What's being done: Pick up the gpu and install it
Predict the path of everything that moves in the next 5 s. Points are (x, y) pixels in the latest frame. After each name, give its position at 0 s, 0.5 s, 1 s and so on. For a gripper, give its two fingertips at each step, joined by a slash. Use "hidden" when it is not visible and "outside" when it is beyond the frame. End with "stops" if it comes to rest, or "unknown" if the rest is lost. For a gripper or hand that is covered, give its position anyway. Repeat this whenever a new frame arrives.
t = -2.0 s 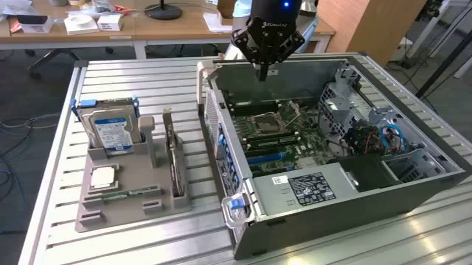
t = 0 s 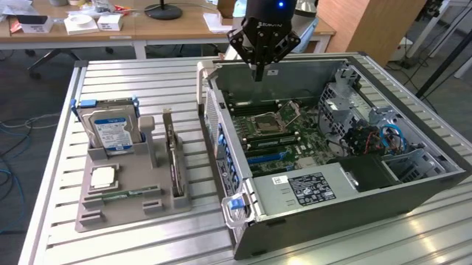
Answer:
gripper: (254, 78)/(254, 78) (251, 79)/(251, 79) (246, 79)/(246, 79) (241, 80)/(240, 80) (234, 81)/(234, 81) (225, 83)/(225, 83) (216, 84)/(216, 84) (209, 85)/(209, 85) (201, 87)/(201, 87) (195, 88)/(195, 88) (189, 89)/(189, 89)

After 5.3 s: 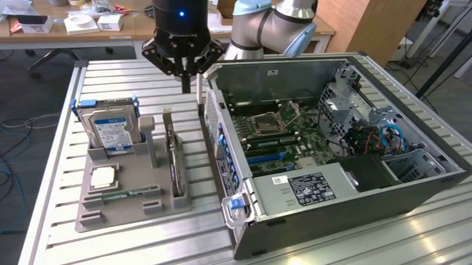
gripper: (186, 90)/(185, 90) (180, 92)/(180, 92) (173, 93)/(173, 93) (167, 94)/(167, 94) (165, 95)/(165, 95) (165, 95)/(164, 95) (165, 96)/(165, 96) (165, 99)/(165, 99) (165, 102)/(164, 102) (164, 105)/(164, 105) (164, 108)/(164, 108)

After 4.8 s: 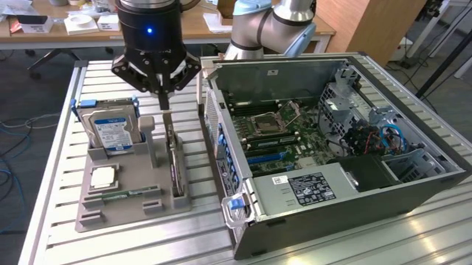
gripper: (164, 107)/(164, 107) (164, 109)/(164, 109) (164, 112)/(163, 112) (164, 113)/(163, 113) (164, 113)/(163, 113) (164, 113)/(163, 113) (164, 113)/(163, 113) (170, 113)/(157, 114) (173, 113)/(154, 114) (173, 115)/(154, 116) (174, 119)/(155, 120)

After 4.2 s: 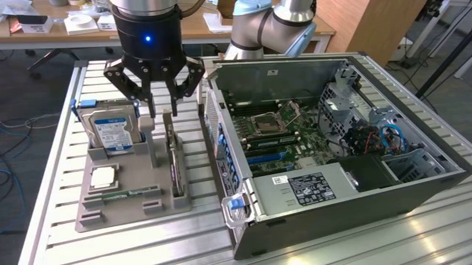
gripper: (173, 113)/(154, 114) (173, 117)/(154, 118) (174, 120)/(155, 122) (174, 124)/(156, 125) (174, 127)/(156, 128) (175, 129)/(157, 130) (175, 132)/(157, 133) (175, 134)/(157, 136) (175, 137)/(158, 139) (176, 140)/(159, 142) (176, 143)/(159, 144)

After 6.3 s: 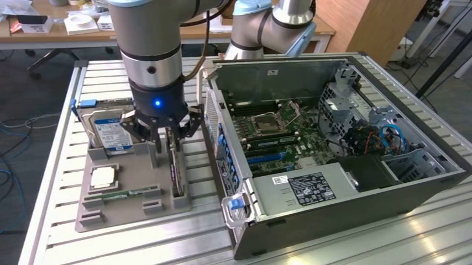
gripper: (176, 148)/(160, 150) (177, 149)/(160, 151) (177, 151)/(161, 152) (178, 151)/(161, 152) (179, 151)/(163, 152) (179, 153)/(163, 154) (179, 153)/(163, 154) (180, 154)/(163, 156) (180, 156)/(164, 158) stops

